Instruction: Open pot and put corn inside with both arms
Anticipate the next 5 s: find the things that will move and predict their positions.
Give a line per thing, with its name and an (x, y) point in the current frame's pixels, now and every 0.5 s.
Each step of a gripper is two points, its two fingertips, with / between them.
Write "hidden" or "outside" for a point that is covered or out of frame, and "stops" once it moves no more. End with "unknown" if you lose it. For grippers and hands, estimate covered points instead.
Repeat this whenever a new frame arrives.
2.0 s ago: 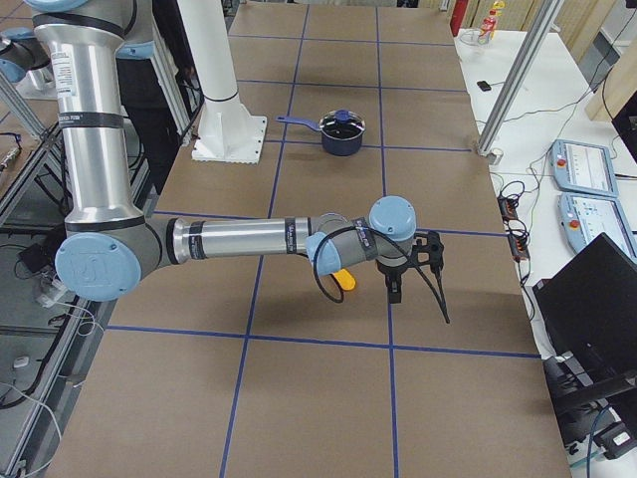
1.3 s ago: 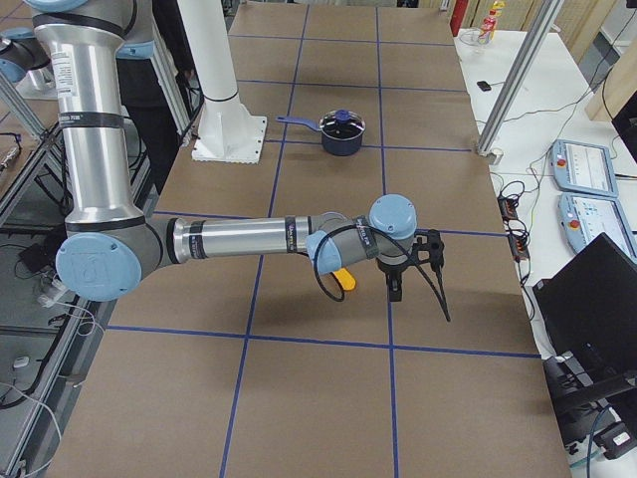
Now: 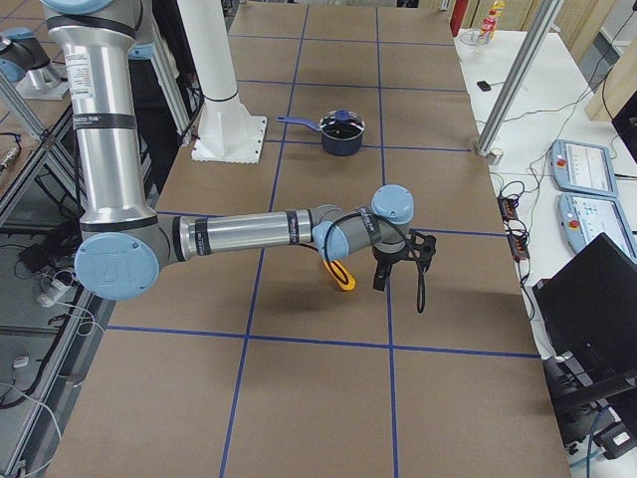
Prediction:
robot's left gripper: outside/(383, 1) (383, 21)/(383, 25) (374, 43)/(375, 50) (363, 70)/(364, 79) (355, 89)/(356, 100) (352, 101)/(352, 113) (347, 107)/(347, 119) stops
robot's right gripper: (390, 257)/(381, 285) (368, 254)/(356, 280) (353, 253)/(340, 277) (353, 251)/(340, 274) (358, 251)/(346, 273) (355, 254)/(343, 276) (354, 253)/(342, 275) (352, 258)/(341, 280) (351, 263)/(340, 285) (351, 261)/(342, 280) (350, 263)/(344, 277)

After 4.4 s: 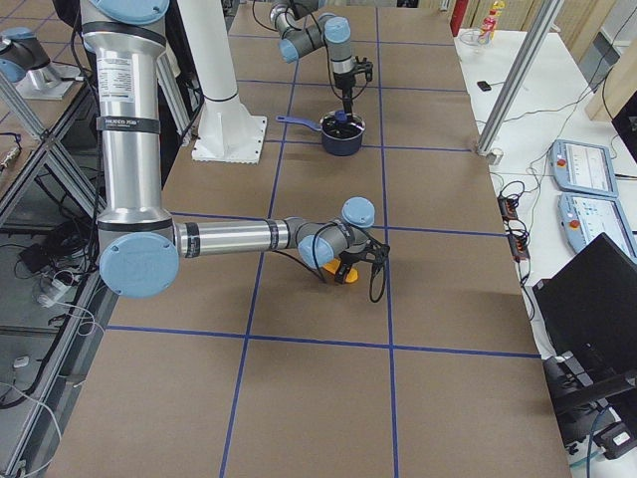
yellow corn cob: (340, 269) (342, 264) (343, 258) (344, 254) (346, 250) (352, 234) (361, 213) (366, 188) (363, 155) (358, 124) (349, 113)
glass lid with blue knob: (342, 123) (342, 123) (342, 123) (342, 123) (342, 123) (344, 117) (347, 107) (349, 95) (353, 74) (355, 56) (355, 52)
robot's left gripper: (347, 109)/(347, 122) (347, 109)/(347, 122) (347, 109)/(347, 122) (347, 111)/(346, 123) (344, 113)/(343, 125) (342, 117)/(341, 126) (342, 112)/(340, 121) (351, 88)/(348, 96) (358, 67)/(354, 74) (359, 50)/(354, 57) (355, 48)/(349, 54)
robot's right gripper: (351, 261)/(341, 281) (351, 262)/(343, 277) (350, 263)/(345, 274) (352, 249)/(346, 260) (353, 247)/(348, 258) (354, 246)/(349, 257) (365, 234)/(359, 245) (381, 185)/(374, 194) (380, 146)/(372, 155) (367, 123)/(360, 131) (358, 113)/(352, 120)

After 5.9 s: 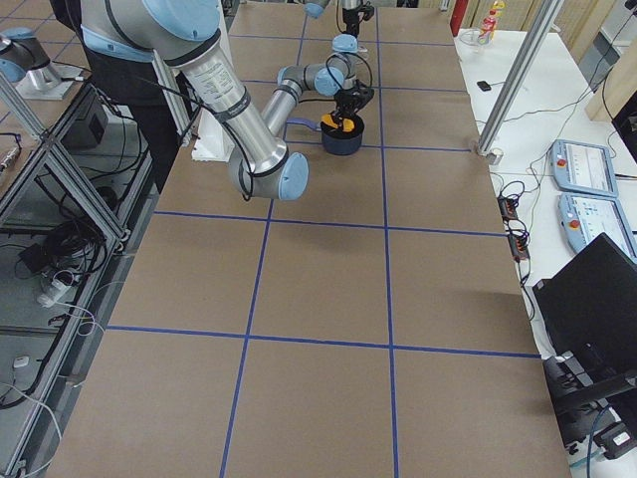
robot's right gripper: (347, 123)/(341, 129) (346, 126)/(340, 133) (348, 126)/(342, 133) (353, 128)/(347, 135) (355, 125)/(349, 133) (361, 115)/(350, 129) (367, 111)/(355, 125) (372, 107)/(360, 122) (380, 103)/(368, 119) (386, 103)/(375, 120) (398, 109)/(388, 128)

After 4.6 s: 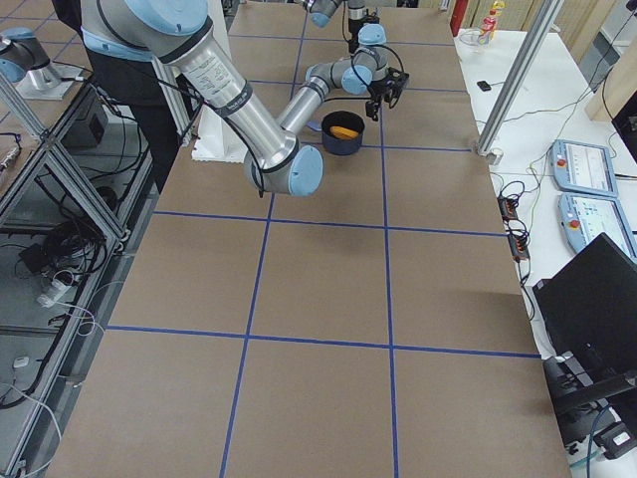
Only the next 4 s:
robot's left gripper: (356, 56)/(351, 62) (358, 50)/(352, 57) (368, 22)/(361, 28) outside/(365, 6) outside outside outside outside outside
robot's right gripper: (386, 103)/(375, 121) (401, 112)/(391, 131) (422, 162)/(417, 186) (425, 231)/(425, 261) (406, 293)/(408, 327) (385, 317)/(383, 354) (383, 316)/(381, 353) (386, 309)/(386, 346) (389, 305)/(389, 342)

